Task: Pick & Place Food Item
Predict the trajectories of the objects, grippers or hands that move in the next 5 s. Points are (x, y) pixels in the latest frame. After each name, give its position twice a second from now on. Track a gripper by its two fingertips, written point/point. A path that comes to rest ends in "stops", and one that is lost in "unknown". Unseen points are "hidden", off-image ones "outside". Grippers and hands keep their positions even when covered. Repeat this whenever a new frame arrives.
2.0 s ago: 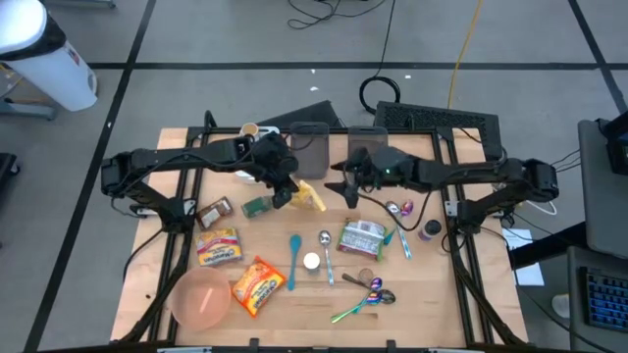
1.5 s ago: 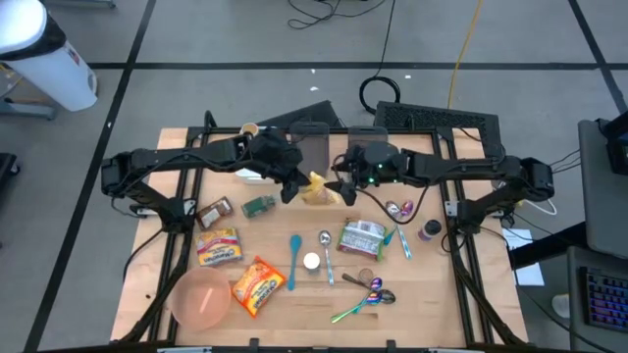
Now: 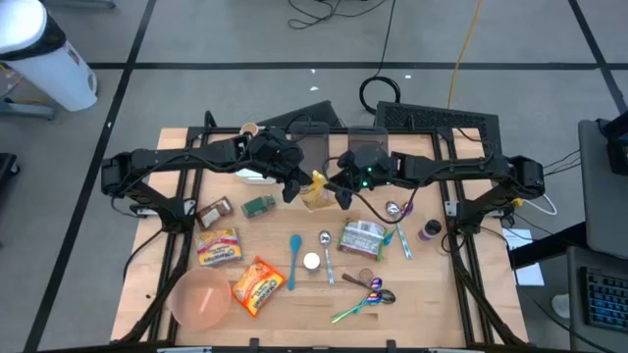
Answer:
yellow snack bag: (317, 192) (318, 191) (323, 186) (335, 177) (348, 167) (359, 154) (367, 137) (370, 136) (371, 141) stops
robot's left gripper: (313, 182)/(313, 182) (313, 182)/(313, 182) (312, 178)/(313, 181) (309, 172)/(311, 179) (303, 164)/(304, 172) (301, 166)/(301, 174) (301, 166)/(301, 174) (299, 168)/(300, 176) stops
robot's right gripper: (324, 186)/(326, 183) (325, 185)/(325, 185) (326, 185)/(326, 185) (326, 191)/(326, 191) (349, 172)/(349, 172) (365, 143)/(365, 143) (371, 129)/(371, 129) (377, 124)/(377, 124) (376, 135)/(376, 135) (375, 139)/(375, 139) (380, 137)/(380, 137)

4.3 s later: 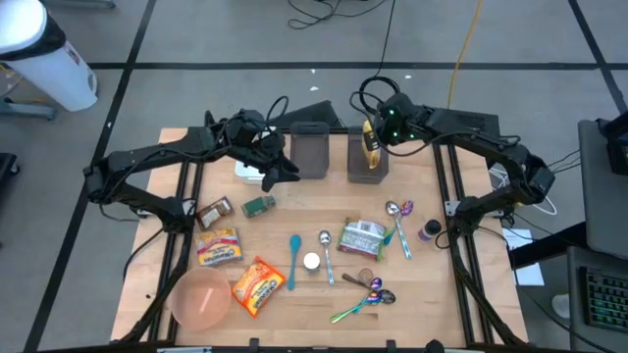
robot's left gripper: (299, 172)/(299, 180) (299, 172)/(299, 180) (299, 172)/(299, 180) (299, 172)/(299, 180) (299, 172)/(299, 180) (299, 171)/(300, 179) (299, 171)/(300, 178) (299, 170)/(300, 178) (299, 170)/(300, 177) (297, 175)/(298, 182) (278, 200)/(278, 209)
robot's right gripper: (374, 137)/(374, 137) (378, 139)/(378, 139) (382, 135)/(382, 135) (384, 131)/(384, 131) (383, 135)/(383, 135) (384, 134)/(384, 134) (387, 138)/(387, 138) (384, 136)/(385, 136) (385, 130)/(389, 129) (353, 129)/(356, 128) (332, 147)/(334, 143)

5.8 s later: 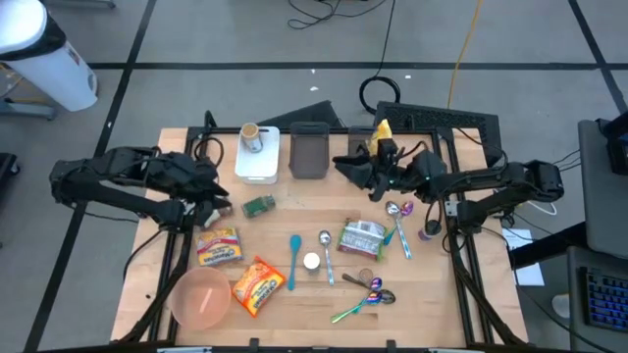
green spice jar: (258, 206) (258, 206) (258, 206) (258, 206) (258, 206) (258, 206) (258, 206) (258, 206) (261, 206) (274, 201) (291, 184)
robot's left gripper: (230, 195)/(233, 205) (228, 187)/(232, 197) (227, 212)/(230, 225) (226, 221)/(233, 239) (226, 223)/(231, 241) (235, 210)/(242, 228) (241, 203)/(250, 221) (247, 205)/(255, 222) (249, 208)/(254, 219) (269, 202)/(274, 213) (297, 179)/(300, 191)
robot's right gripper: (335, 165)/(333, 159) (319, 176)/(320, 168) (320, 181)/(321, 173) (320, 183)/(322, 175) (320, 183)/(322, 175) (321, 180)/(323, 173) (321, 179)/(323, 171) (322, 181)/(324, 173) (322, 179)/(324, 171) (322, 178)/(324, 171) (321, 170)/(323, 163)

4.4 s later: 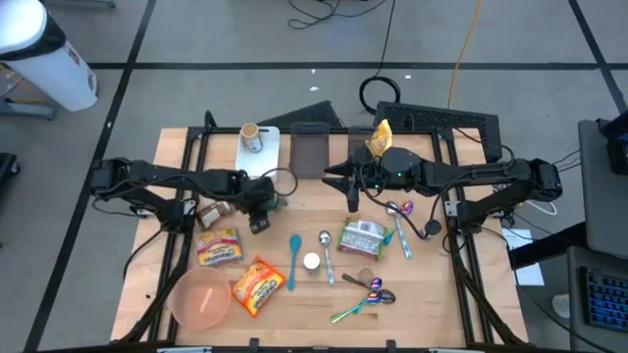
green spice jar: (271, 204) (287, 188) (304, 172) (316, 159) (320, 153) (324, 147) (332, 154) stops
robot's left gripper: (261, 207)/(266, 217) (292, 181)/(296, 192) (303, 174)/(305, 185) (311, 161)/(311, 172) (318, 159)/(317, 171) (321, 153)/(320, 166) (326, 160)/(326, 172) (326, 159)/(326, 170) (326, 159)/(326, 169) (326, 157)/(326, 171) (325, 160)/(325, 175)
robot's right gripper: (322, 179)/(324, 171) (321, 172)/(322, 164) (321, 162)/(323, 152) (323, 160)/(324, 146) (324, 159)/(324, 144) (326, 159)/(325, 146) (331, 158)/(328, 146) (328, 160)/(327, 150) (328, 160)/(327, 151) stops

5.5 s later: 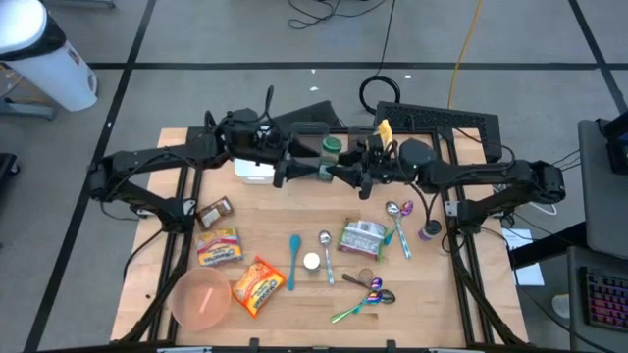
green spice jar: (329, 159) (327, 165) (325, 171) (323, 177) (322, 184) (320, 188) (320, 183) (320, 186) (317, 189) stops
robot's left gripper: (319, 155)/(318, 169) (302, 127)/(302, 144) (305, 127)/(305, 147) (319, 140)/(317, 165) (319, 156)/(316, 178) (317, 161)/(315, 183) (319, 164)/(317, 186) (319, 165)/(317, 187) (316, 168)/(316, 188) (314, 172)/(314, 189) (314, 174)/(313, 185)
robot's right gripper: (327, 167)/(327, 158) (329, 169)/(329, 158) (325, 180)/(325, 169) (324, 186)/(323, 176) (324, 192)/(322, 182) (321, 196)/(319, 186) (323, 191)/(321, 181) (322, 193)/(320, 183) (318, 196)/(316, 186) stops

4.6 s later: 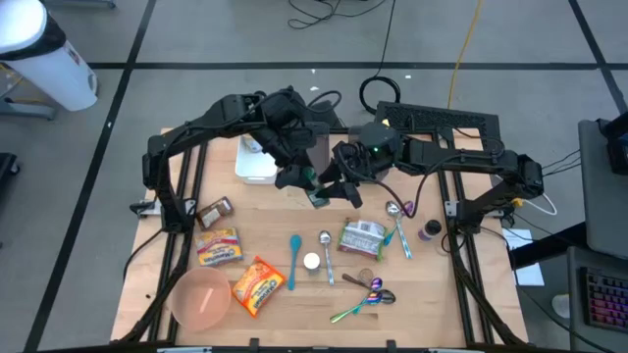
green spice jar: (314, 187) (314, 187) (313, 187) (313, 187) (297, 170) (273, 146) (262, 142) (253, 144) (243, 146) (258, 136) (262, 121)
robot's left gripper: (314, 173)/(313, 188) (314, 173)/(313, 185) (315, 175)/(312, 187) (314, 175)/(311, 186) (297, 159)/(296, 171) (270, 138)/(272, 150) (259, 138)/(263, 149) (246, 140)/(252, 149) (240, 145)/(249, 151) (259, 130)/(264, 140) (267, 117)/(270, 128)
robot's right gripper: (316, 197)/(314, 187) (316, 196)/(315, 186) (318, 199)/(315, 187) (317, 198)/(314, 186) (317, 183)/(315, 173) (316, 169)/(315, 159) (319, 174)/(318, 164) stops

